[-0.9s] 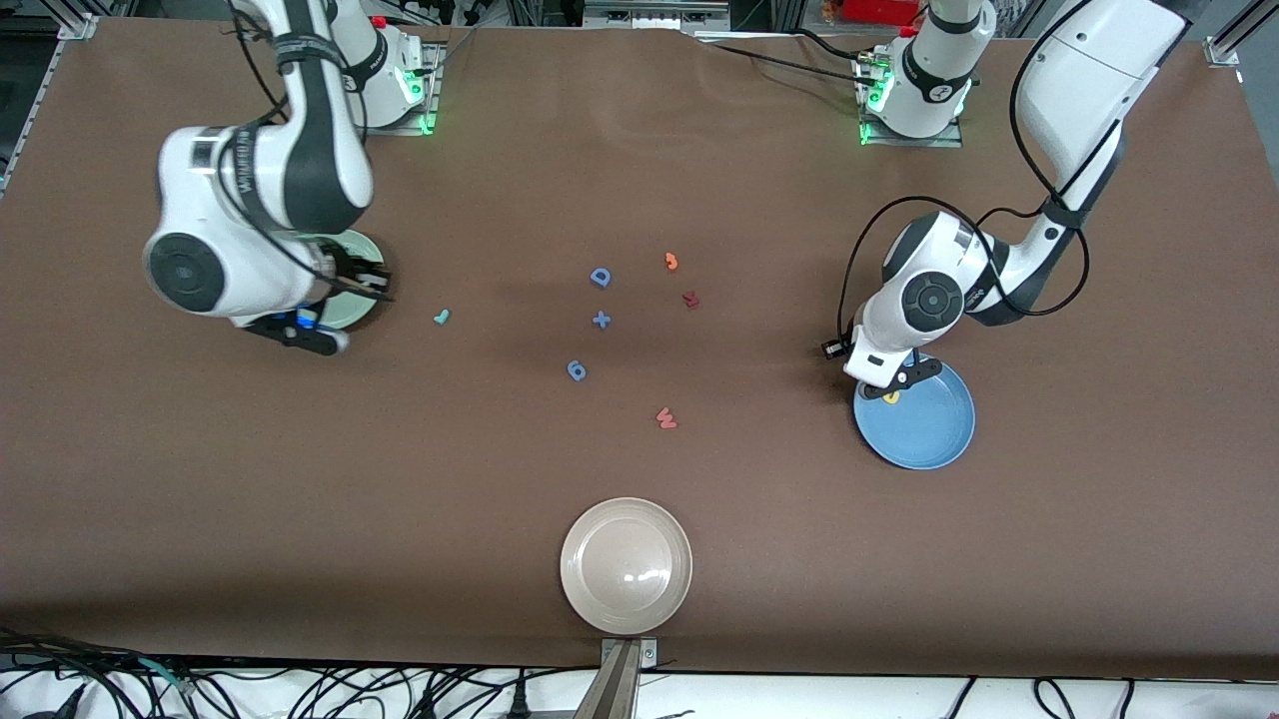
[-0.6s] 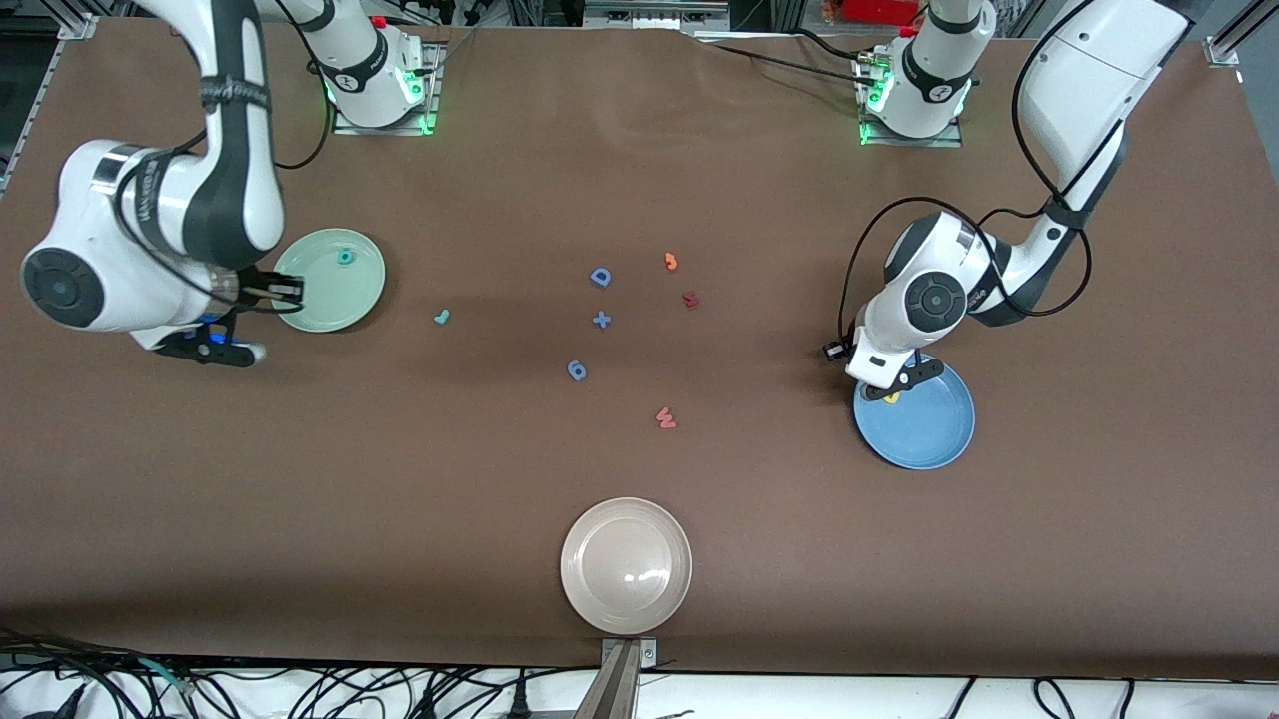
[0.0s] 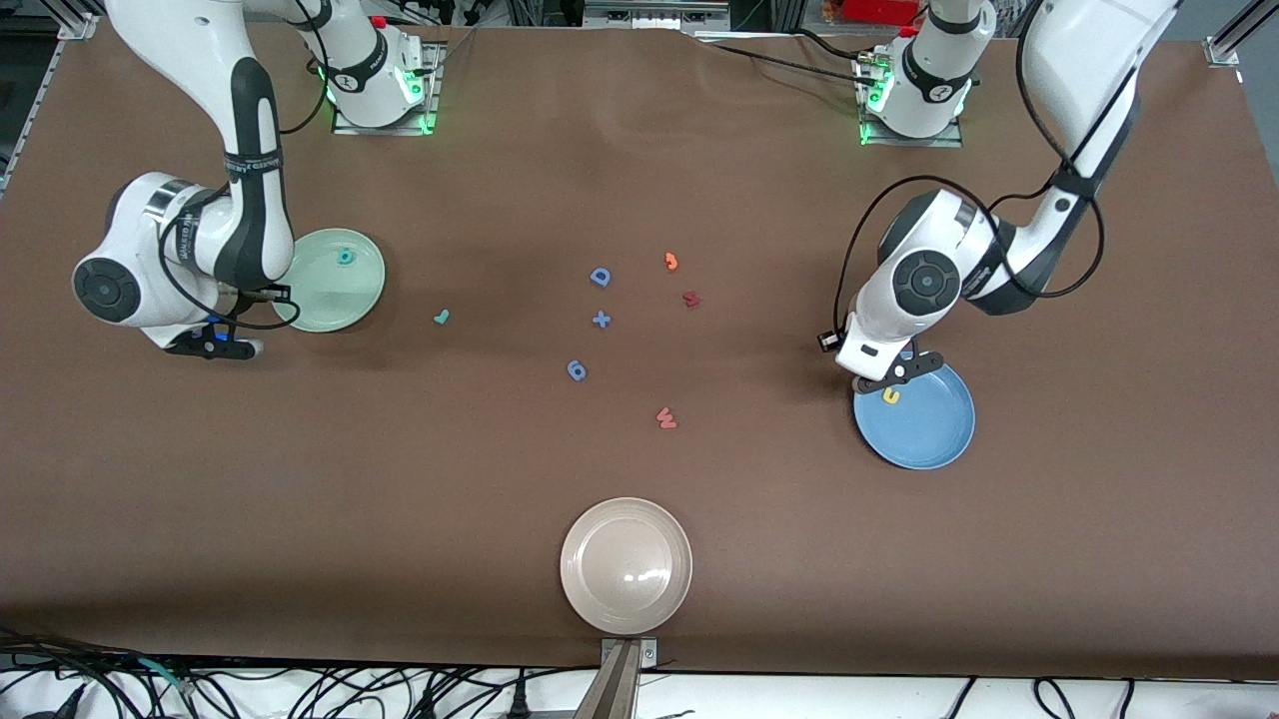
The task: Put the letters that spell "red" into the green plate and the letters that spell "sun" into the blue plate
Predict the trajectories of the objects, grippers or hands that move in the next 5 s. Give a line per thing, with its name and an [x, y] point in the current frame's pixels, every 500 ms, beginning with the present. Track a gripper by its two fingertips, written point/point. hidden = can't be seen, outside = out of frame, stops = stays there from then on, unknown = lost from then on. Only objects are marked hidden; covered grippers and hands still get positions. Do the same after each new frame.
robot's left gripper: [839, 343]/[855, 337] [887, 370]/[905, 367] [901, 415]/[918, 417] [894, 418]/[943, 429] [923, 394]/[988, 407] [964, 340]/[1044, 355] [1000, 320]/[1081, 330] [1037, 319]/[1120, 323] [1017, 302]/[1096, 307] [1018, 289]/[1096, 293] [1032, 289]/[1113, 293]
robot's right gripper: [266, 290]/[282, 292] [291, 282]/[312, 284] [284, 298]/[336, 300] [333, 319]/[387, 325] [394, 315]/[443, 328] [404, 313]/[444, 336] [433, 302]/[467, 330] [429, 305]/[454, 326] [437, 312]/[448, 321] [439, 313]/[446, 318] [383, 293]/[390, 299]

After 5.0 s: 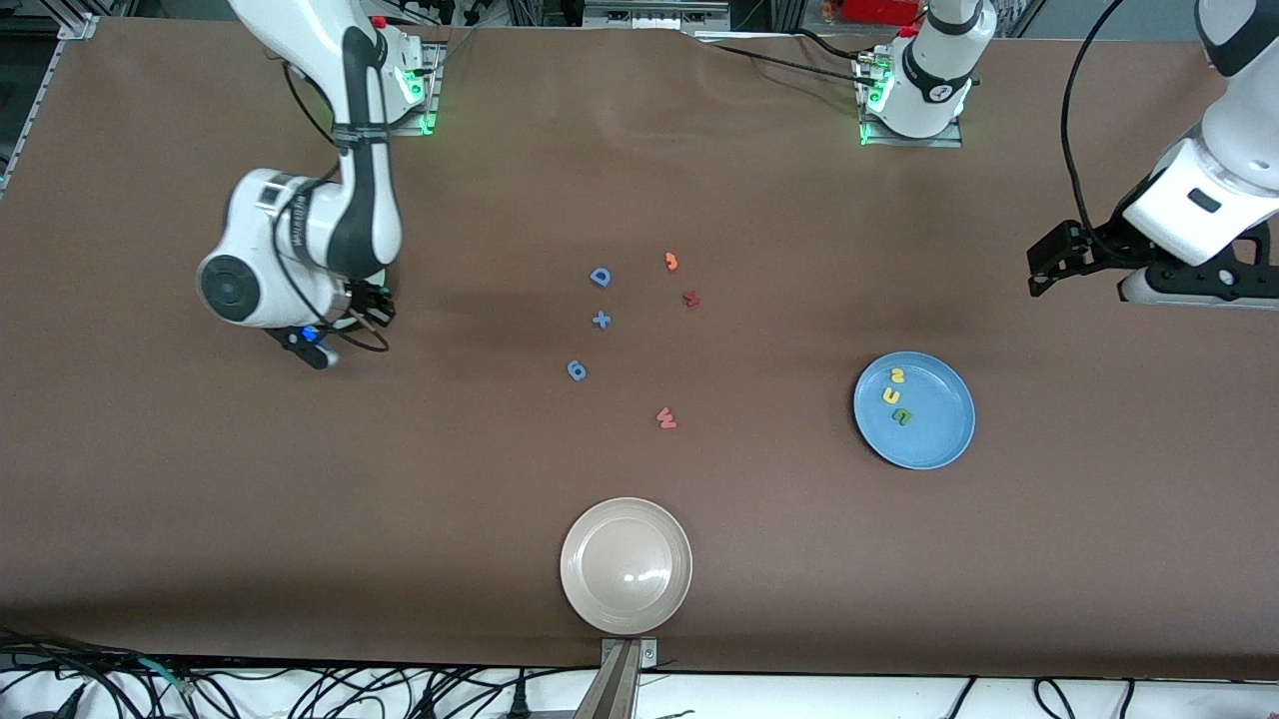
robot's left gripper: [1035, 289]/[1117, 293] [1040, 290]/[1123, 294] [1019, 303]/[1100, 308] [1020, 301]/[1103, 308] [1005, 298]/[1087, 306] [977, 294]/[1058, 306] [989, 284]/[1072, 295] [993, 280]/[1075, 290] [994, 286]/[1077, 295] [999, 281]/[1081, 295] [1014, 276]/[1095, 291]
robot's right gripper: [374, 291]/[382, 296] [306, 253]/[314, 259] [284, 251]/[292, 256] [277, 246]/[300, 259] [261, 251]/[310, 275] [245, 262]/[303, 283] [201, 253]/[267, 271] [198, 249]/[266, 255] [177, 297]/[242, 297] [151, 306]/[226, 298] [146, 307]/[218, 300]

